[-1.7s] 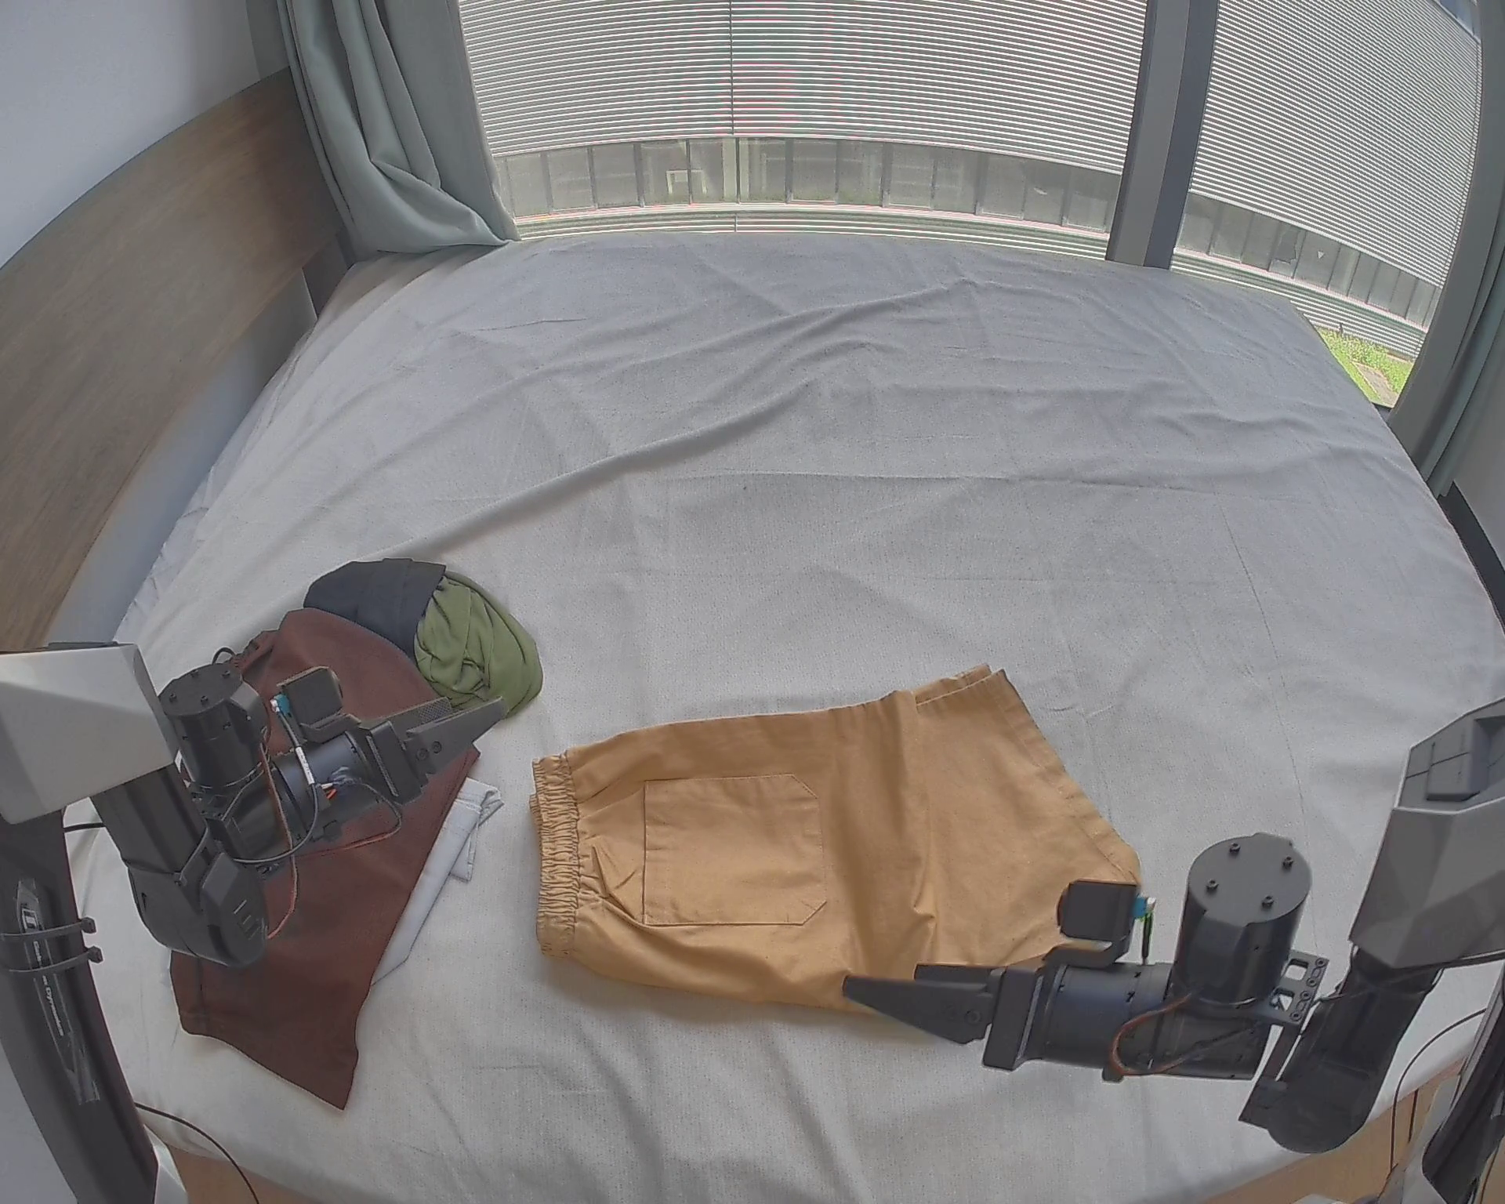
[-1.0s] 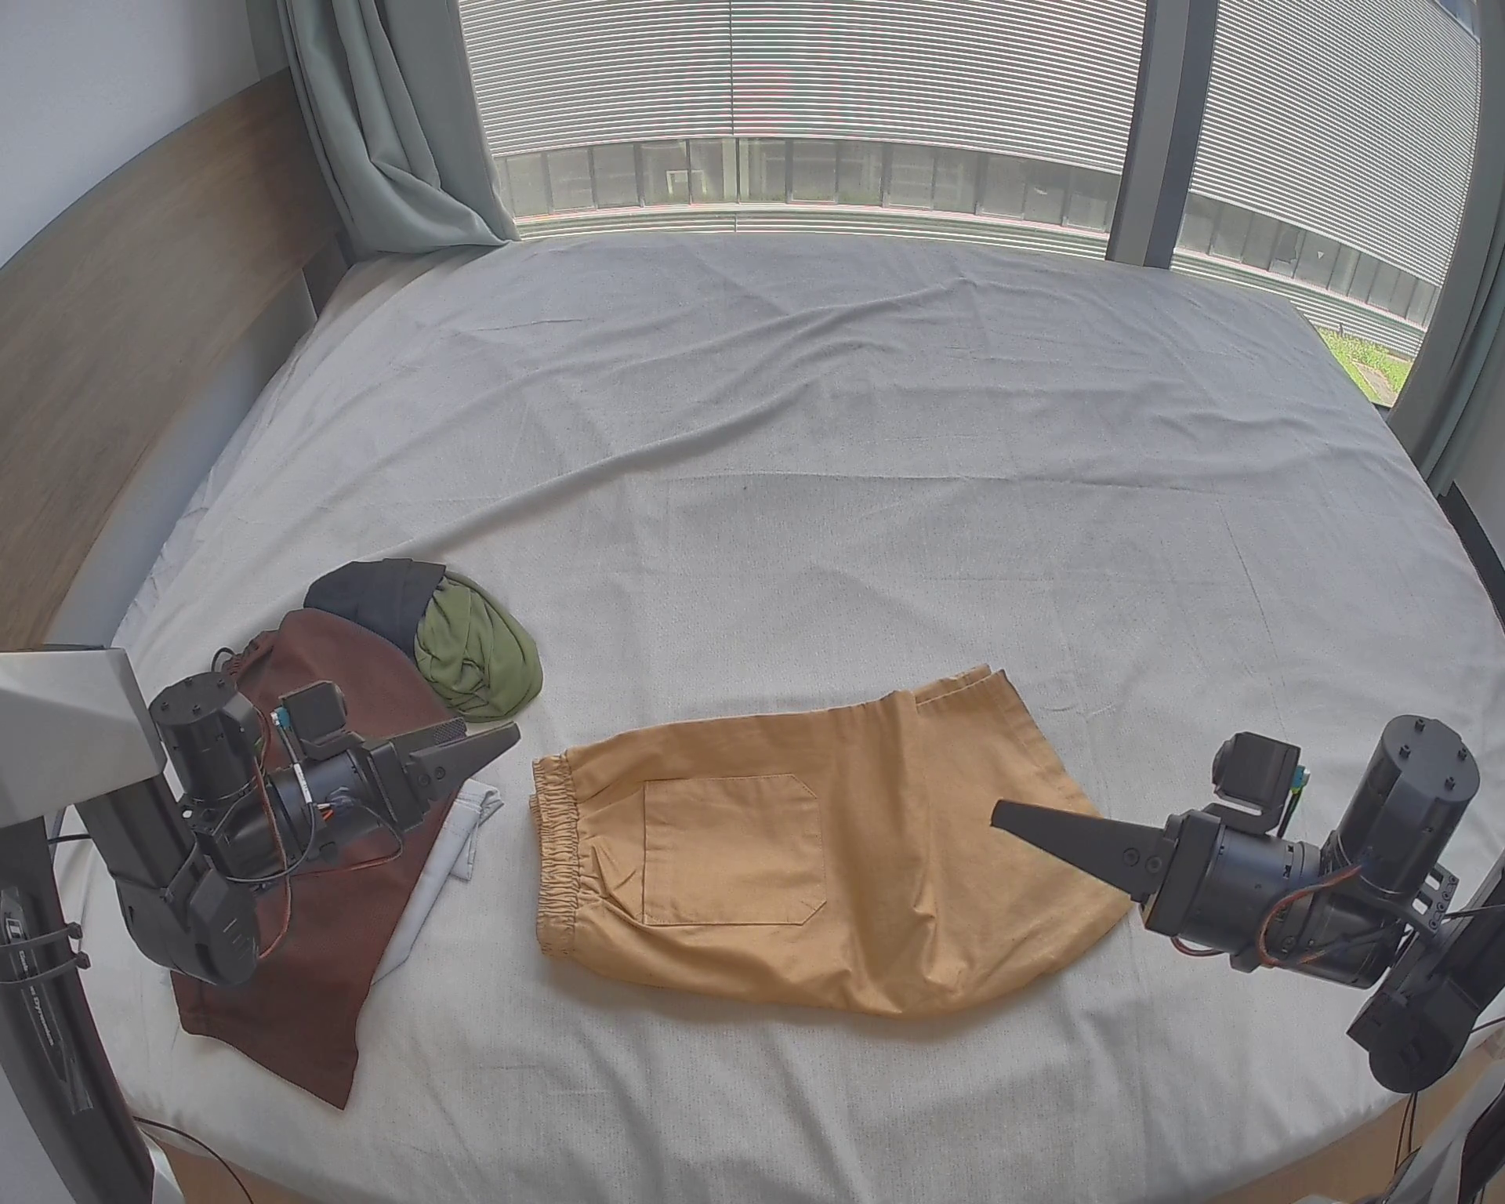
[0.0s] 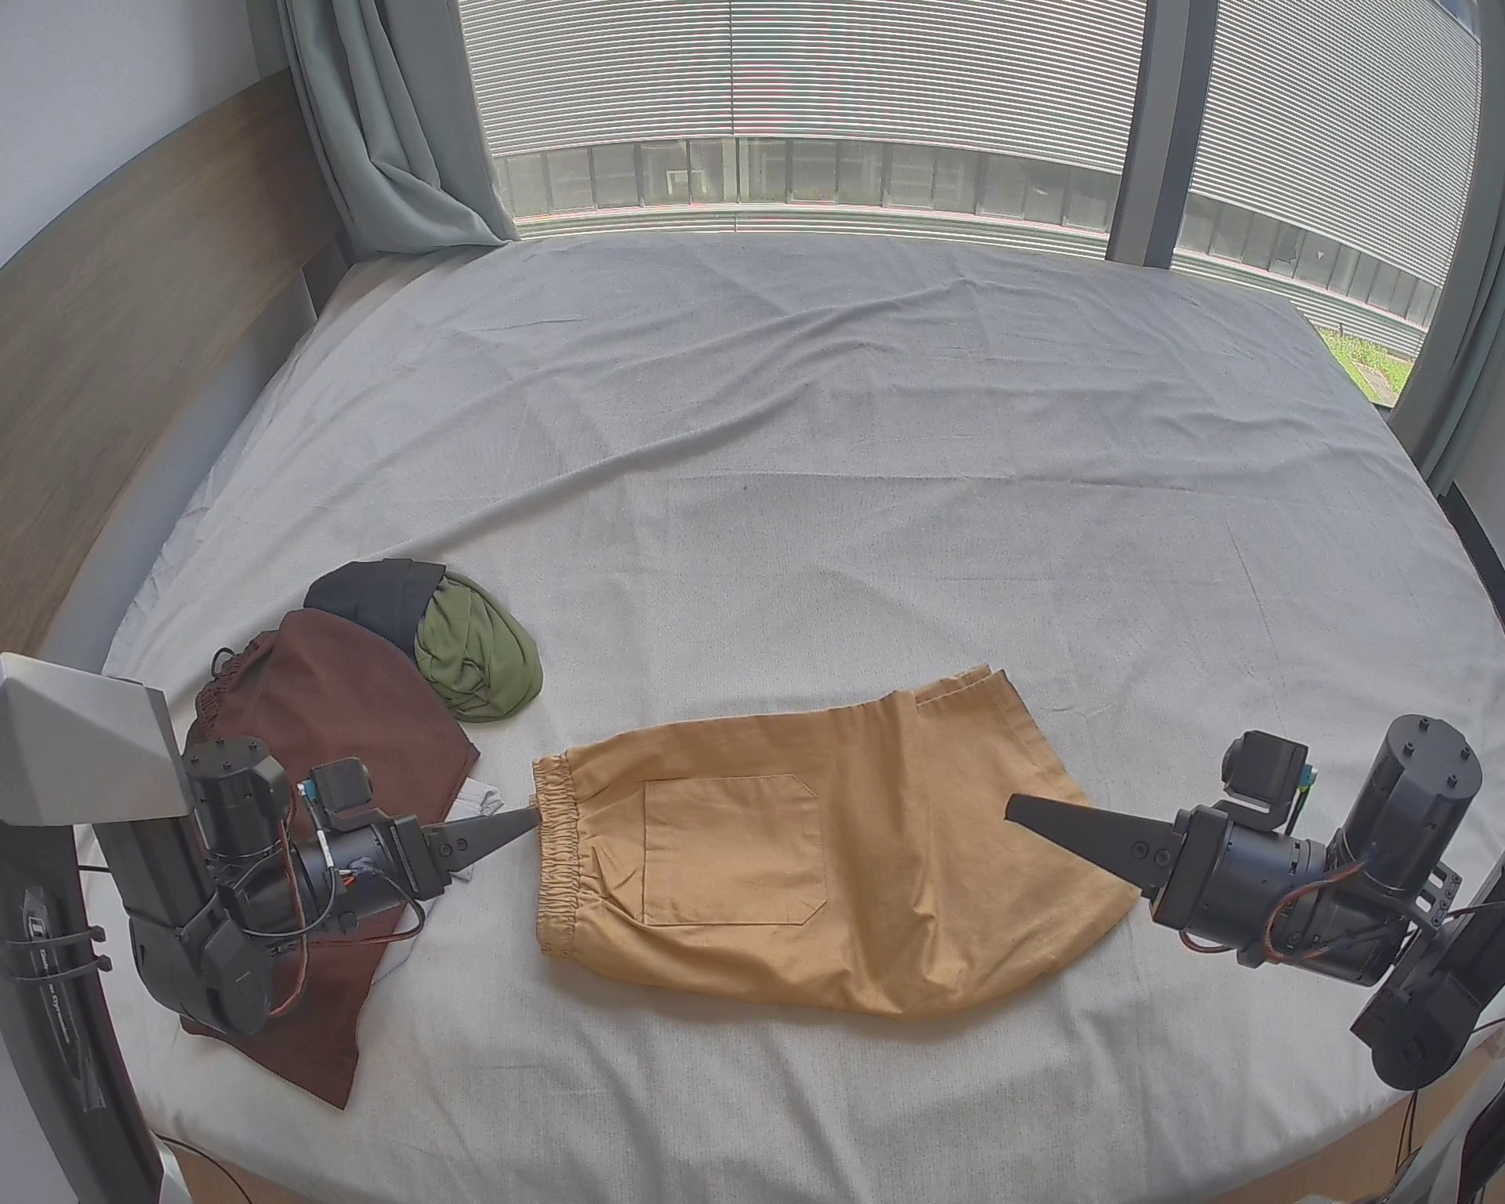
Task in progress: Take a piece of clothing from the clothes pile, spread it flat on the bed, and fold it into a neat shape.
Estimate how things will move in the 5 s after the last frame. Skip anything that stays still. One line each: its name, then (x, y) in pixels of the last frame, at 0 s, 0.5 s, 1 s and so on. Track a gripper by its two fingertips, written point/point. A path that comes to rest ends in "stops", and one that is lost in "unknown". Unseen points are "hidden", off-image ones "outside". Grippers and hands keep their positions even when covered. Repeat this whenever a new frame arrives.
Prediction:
tan shorts: (830, 851) (830, 851) (830, 851) (830, 851) (830, 851) (830, 850) (818, 843) (787, 828) (761, 825) (737, 824) (728, 825)
robot's left gripper: (487, 823)/(537, 818) (510, 873)/(562, 867) (529, 905)/(588, 898) (564, 924)/(623, 909) (573, 897)/(632, 871) (592, 887)/(615, 877) (574, 849)/(582, 845) (517, 793)/(524, 789) (469, 781)/(473, 777) (448, 767)/(452, 763) (456, 766)/(460, 763)
robot's right gripper: (1014, 802)/(1041, 812) (1010, 809)/(1039, 818) (1006, 814)/(1036, 823) (999, 827)/(1031, 834) (997, 829)/(1029, 837) (997, 829)/(1029, 837) (996, 830)/(1029, 838) (994, 836)/(1029, 844) (988, 846)/(1026, 850) stops

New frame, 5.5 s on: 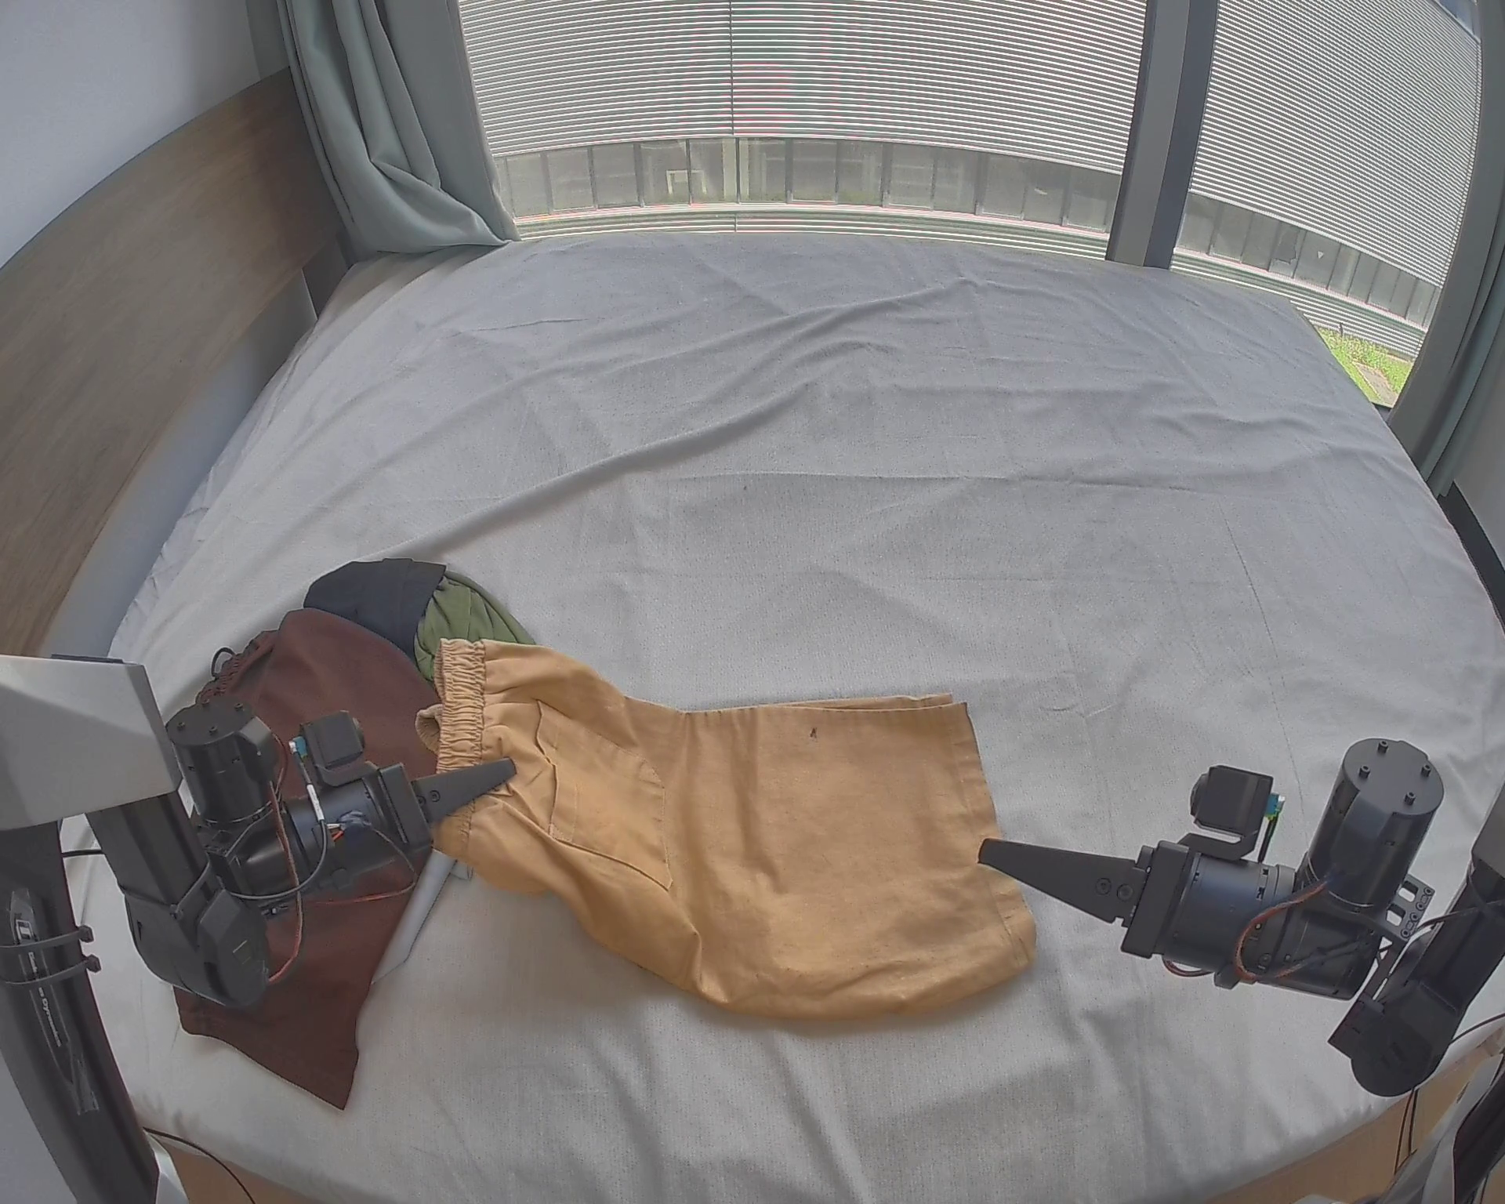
tan shorts: (748, 835) (765, 837) (784, 835) (797, 835) (807, 830) (821, 830) (839, 840) (851, 846) (860, 852) (863, 856) (872, 858)
robot's left gripper: (508, 772)/(513, 770) (553, 781)/(559, 779) (611, 772)/(618, 771) (646, 766)/(653, 765) (676, 747)/(683, 745) (723, 732)/(731, 730) (791, 771)/(799, 769) (847, 794)/(856, 793) (881, 826)/(890, 825) (876, 841)/(899, 837) (839, 824)/(909, 816)
robot's right gripper: (986, 847)/(1024, 852) (985, 847)/(1023, 851) (986, 847)/(1023, 851) (988, 843)/(1026, 847) (992, 834)/(1029, 839) (1000, 805)/(1035, 814) (1013, 777)/(1047, 791) stops

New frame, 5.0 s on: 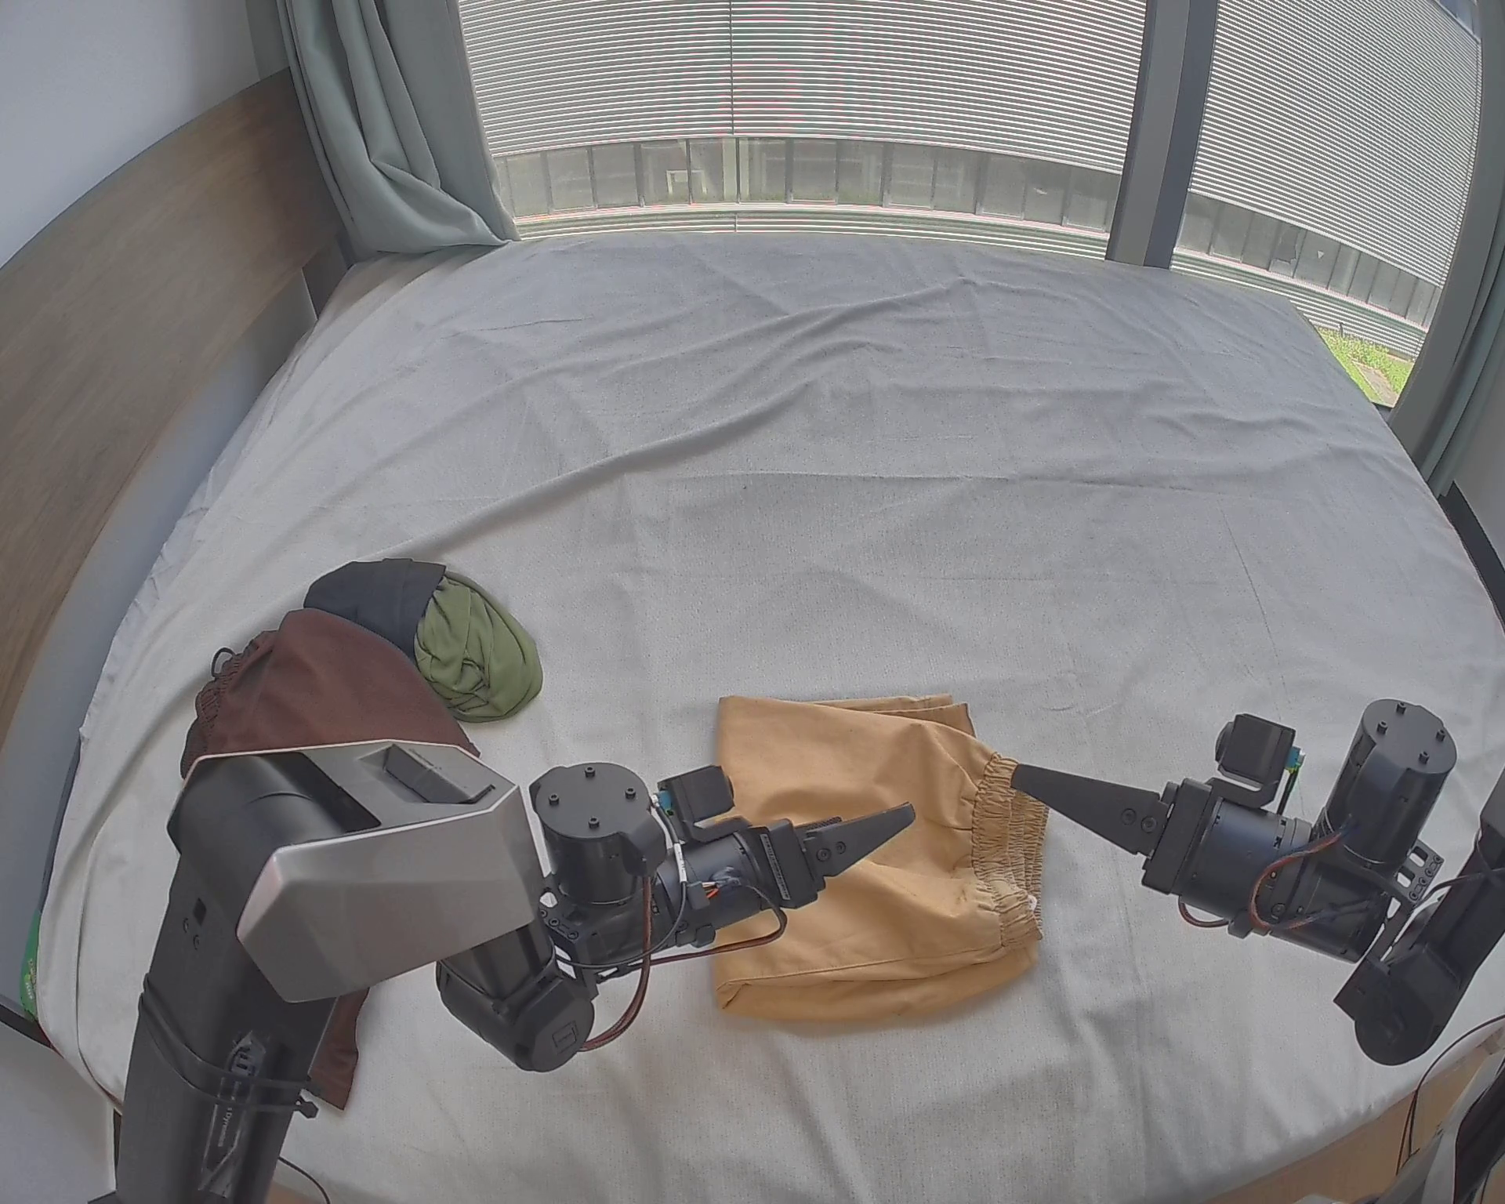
robot's left gripper: (839, 824)/(909, 816) (792, 789)/(866, 788) (679, 730)/(743, 724) (513, 704)/(547, 710) (434, 736)/(464, 780) (440, 758)/(486, 880) (458, 766)/(503, 895) stops
robot's right gripper: (1019, 771)/(1053, 788) (1013, 784)/(1049, 799) (1000, 802)/(1036, 813) (992, 817)/(1029, 825) (990, 827)/(1027, 834) (992, 858)/(1043, 856) (994, 913)/(1063, 910) (975, 922)/(1040, 937) (929, 904)/(989, 933) (938, 914)/(974, 931) (944, 923)/(952, 927)

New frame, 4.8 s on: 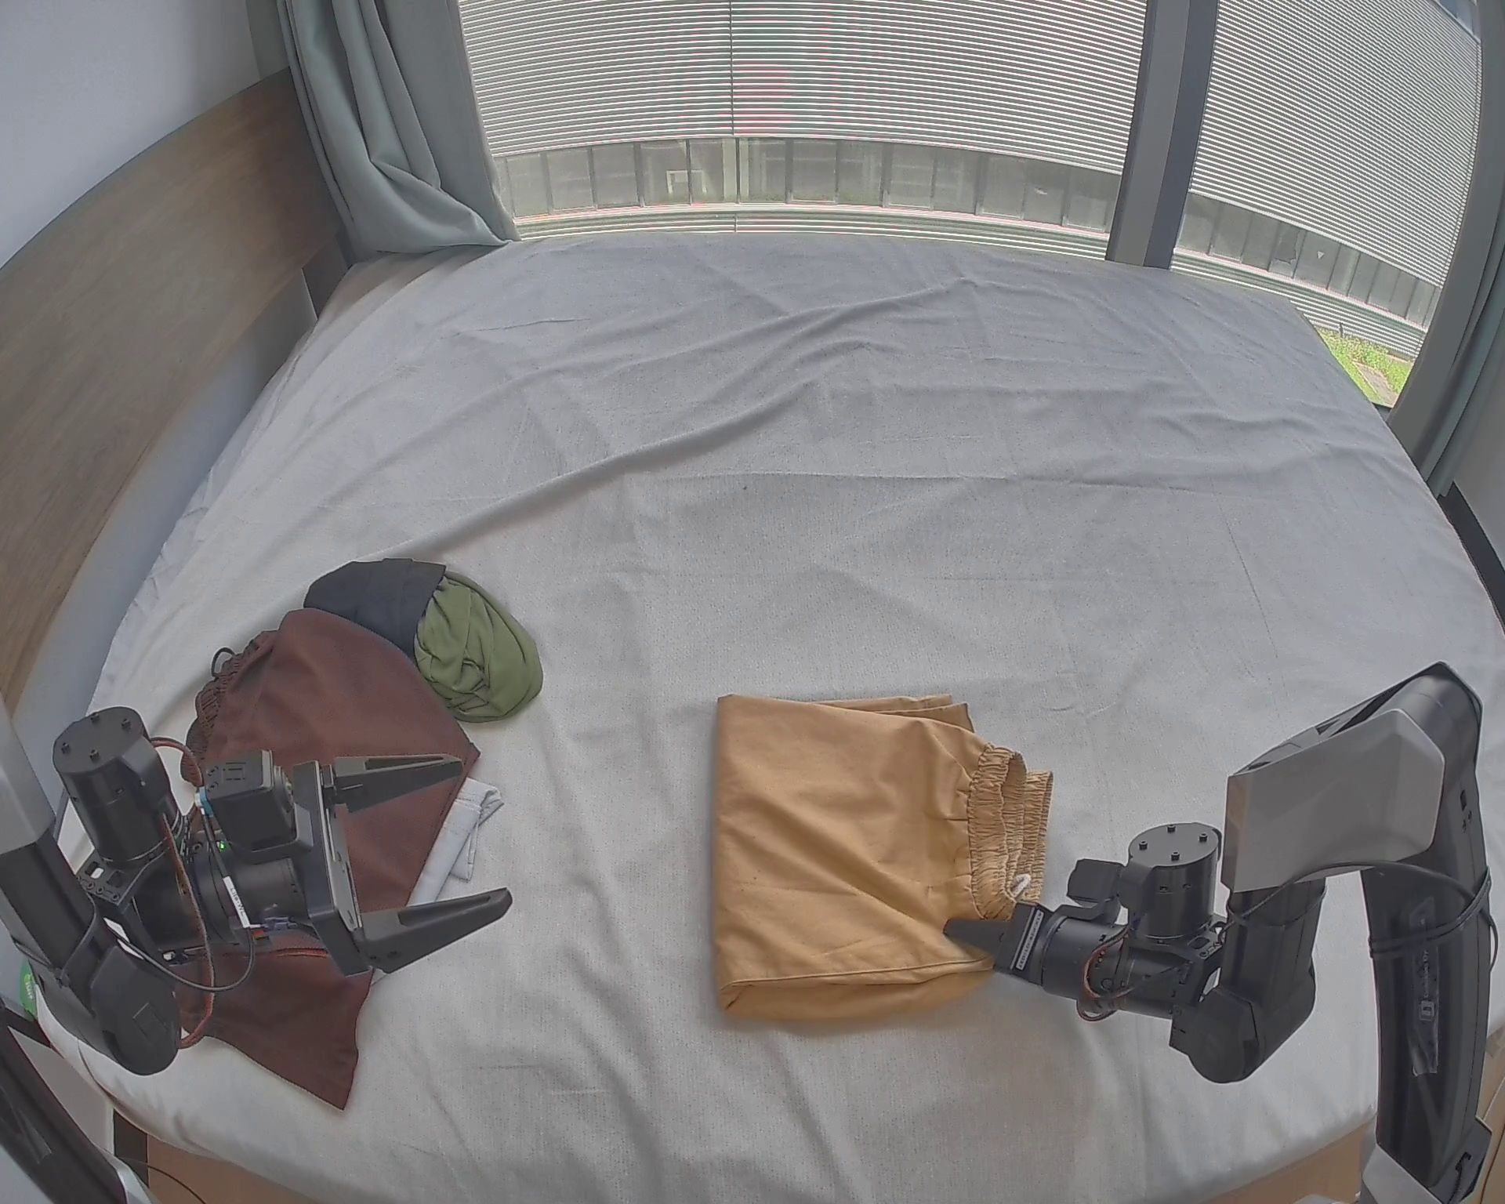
tan shorts: (872, 854) (862, 850) (850, 846) (840, 836) (832, 821) (829, 782) (831, 713) (830, 642) (828, 616) stops
robot's right gripper: (949, 923)/(958, 927) (936, 898)/(945, 902) (907, 875)/(916, 879) (891, 848)/(900, 850) (884, 813)/(892, 816) (874, 756)/(880, 758) (886, 669)/(891, 671) (881, 587)/(884, 591) (877, 532)/(880, 536) (874, 597)/(877, 601) (875, 548)/(877, 551)

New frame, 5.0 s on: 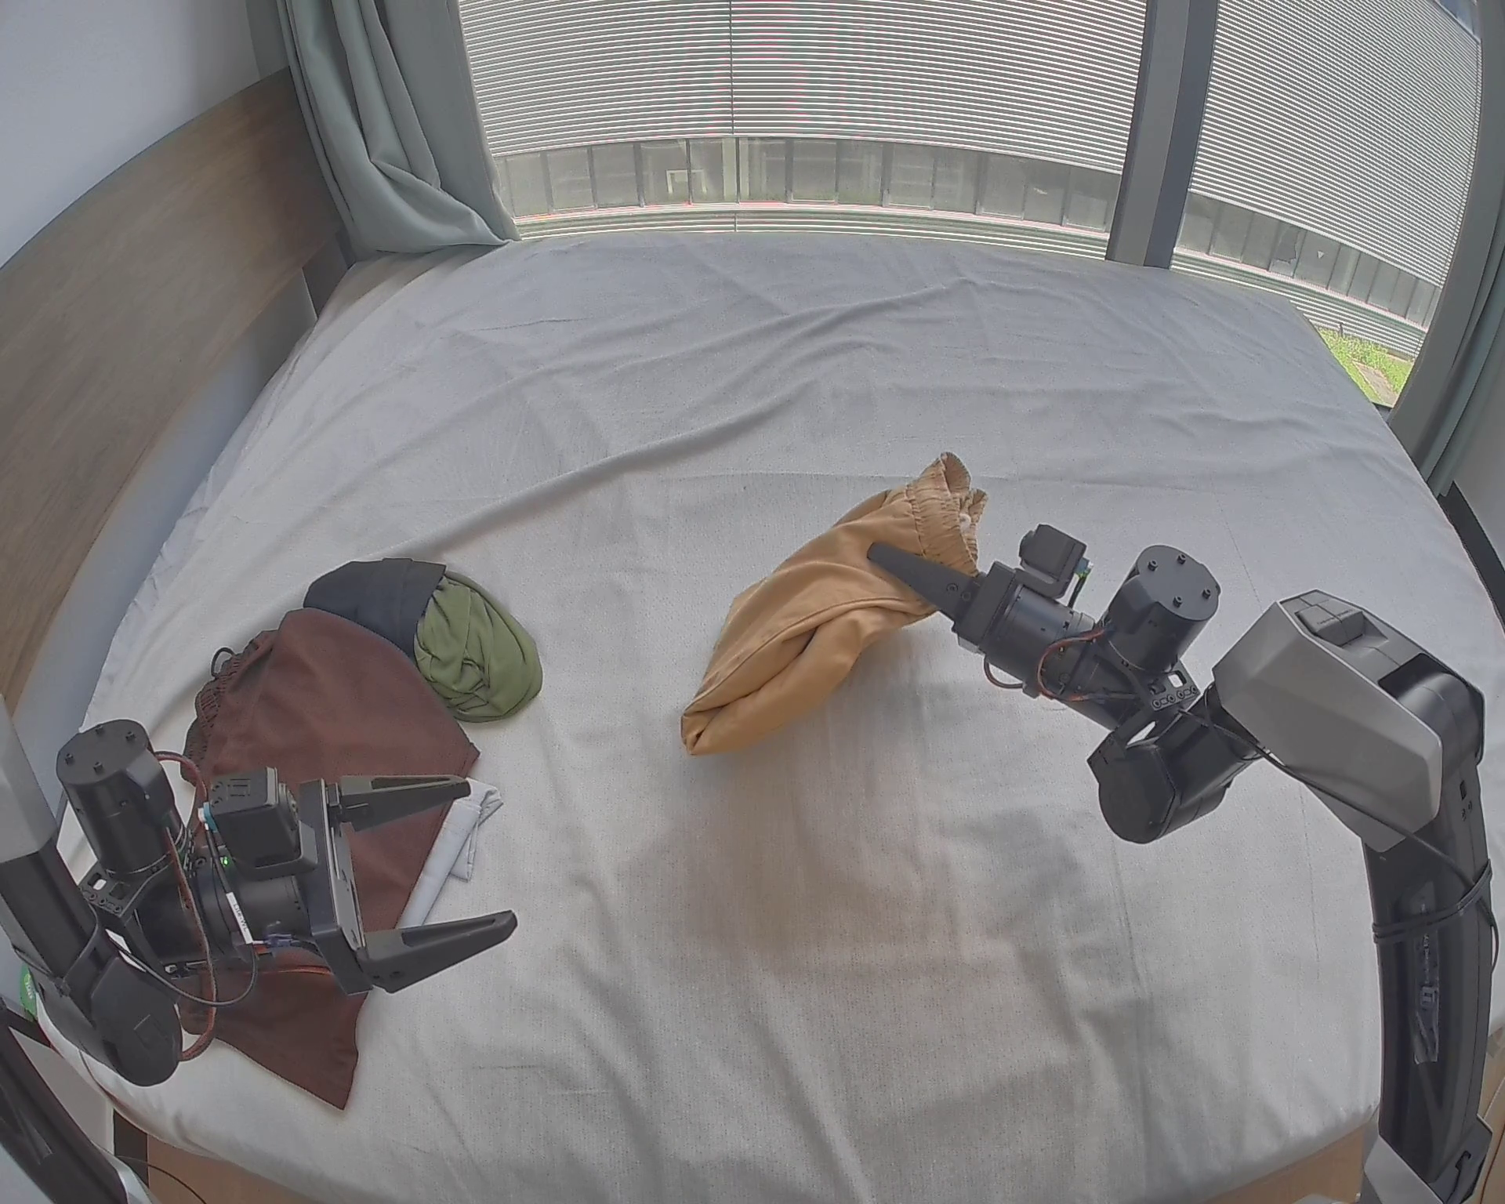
tan shorts: (828, 607) (832, 522) (837, 628) (847, 646) (857, 665) (862, 674) stops
robot's right gripper: (875, 548)/(877, 551) (886, 472)/(888, 475) (891, 596)/(893, 599) (914, 682)/(918, 684) (924, 695)/(929, 697) (908, 709)/(941, 720) (924, 787)/(965, 795) (928, 861)/(969, 859) (930, 665)/(955, 673) (912, 635)/(938, 648) (909, 684)/(937, 696)

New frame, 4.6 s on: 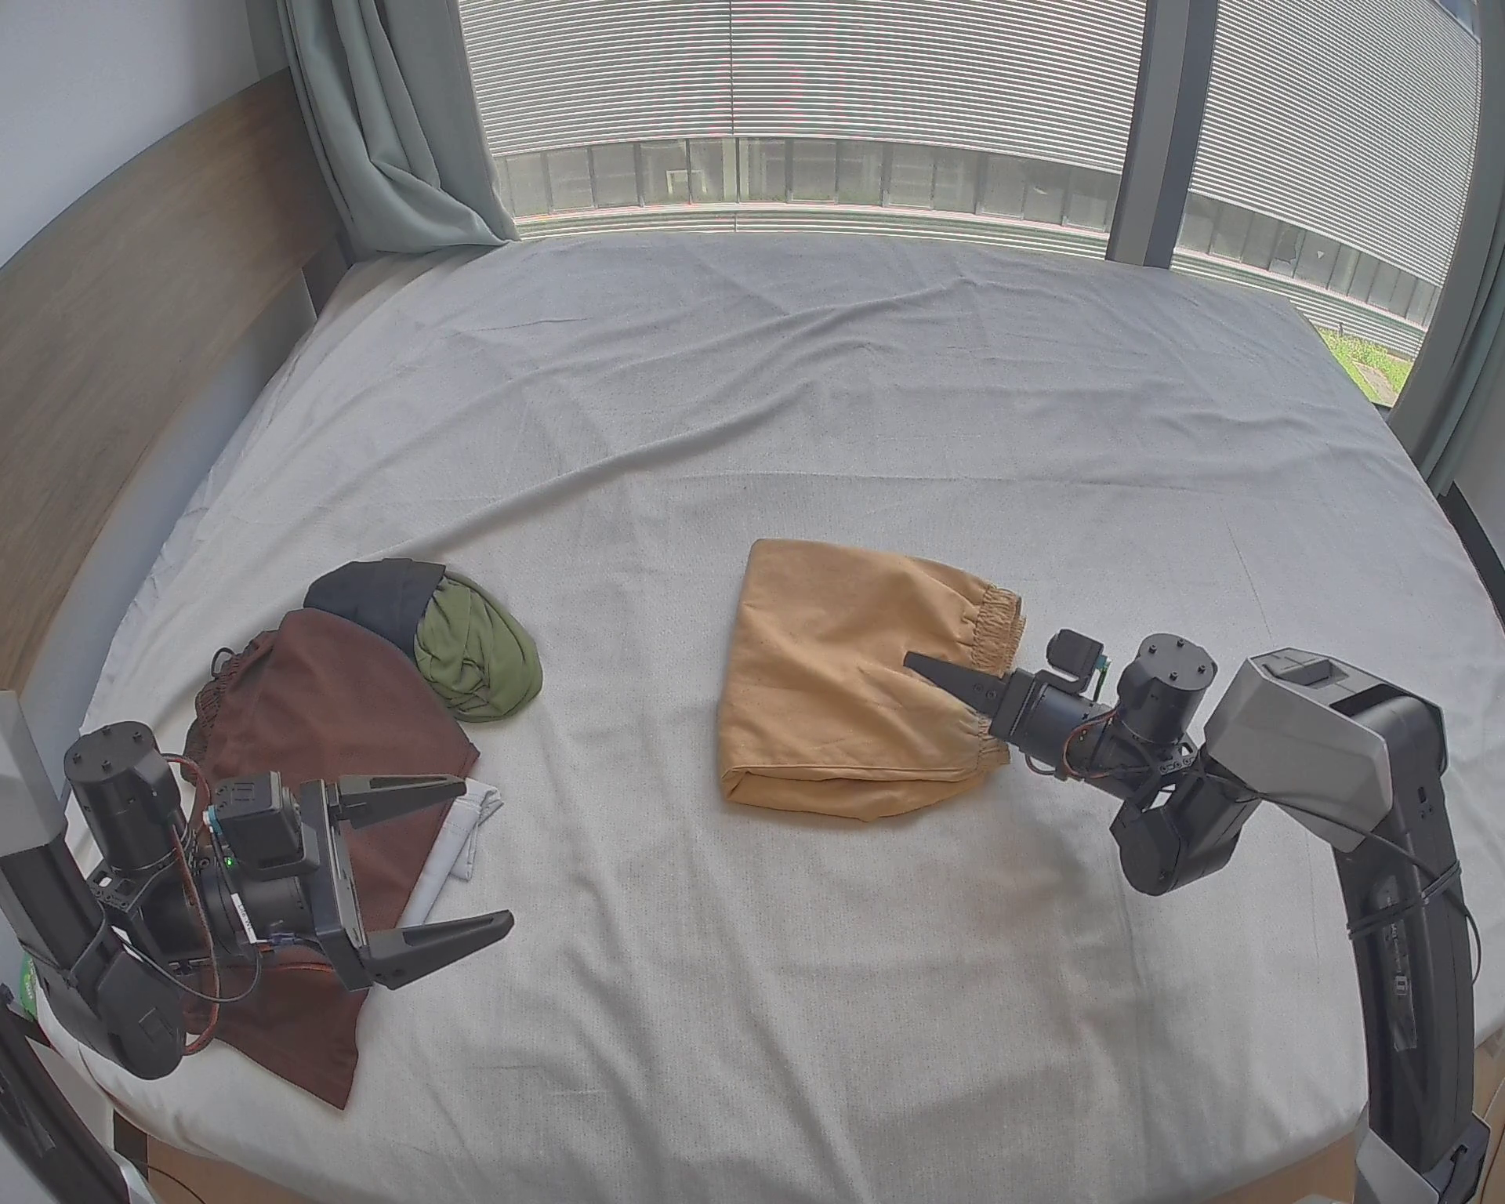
robot's left gripper: (463, 791)/(507, 919) (465, 793)/(509, 922) (489, 803)/(530, 943) (575, 898)/(599, 1076) (605, 989)/outside (535, 1112)/outside (382, 1165)/outside (254, 1176)/outside (130, 1019)/(226, 1160) (67, 998)/(163, 1061) (54, 997)/(151, 1048)
robot's right gripper: (911, 656)/(938, 669) (911, 676)/(940, 689) (958, 666)/(991, 670) (1024, 839)/(1066, 764) (1191, 844)/(1242, 740) (1324, 927)/(1369, 792) (1359, 1125)/(1421, 966) (1388, 1069)/(1469, 954) (1405, 1033)/(1489, 941) (1408, 1028)/(1492, 940) (1425, 1003)/outside

